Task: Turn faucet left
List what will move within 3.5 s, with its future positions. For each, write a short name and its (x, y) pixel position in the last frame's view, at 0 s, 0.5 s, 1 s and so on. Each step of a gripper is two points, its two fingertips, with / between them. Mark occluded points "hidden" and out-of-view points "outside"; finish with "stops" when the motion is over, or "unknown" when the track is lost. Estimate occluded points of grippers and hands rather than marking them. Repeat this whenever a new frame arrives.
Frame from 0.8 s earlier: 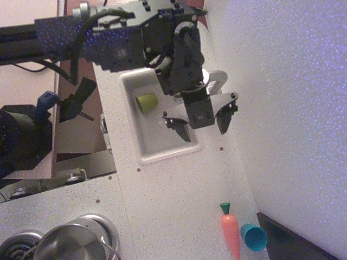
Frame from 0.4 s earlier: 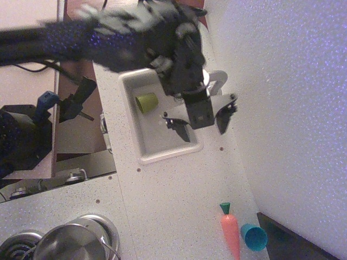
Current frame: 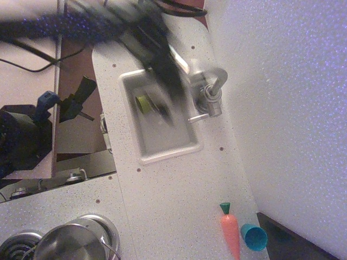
silver faucet: (208, 83) (209, 82) (209, 82) (210, 82) (212, 81) (214, 79) stops
black robot gripper: (173, 126)/(205, 114) (173, 126)/(201, 114) (174, 126)/(197, 115) (174, 127)/(193, 116) (173, 135)/(191, 124) (180, 132)/(195, 121) (167, 137)/(194, 121) (125, 147)/(154, 127)

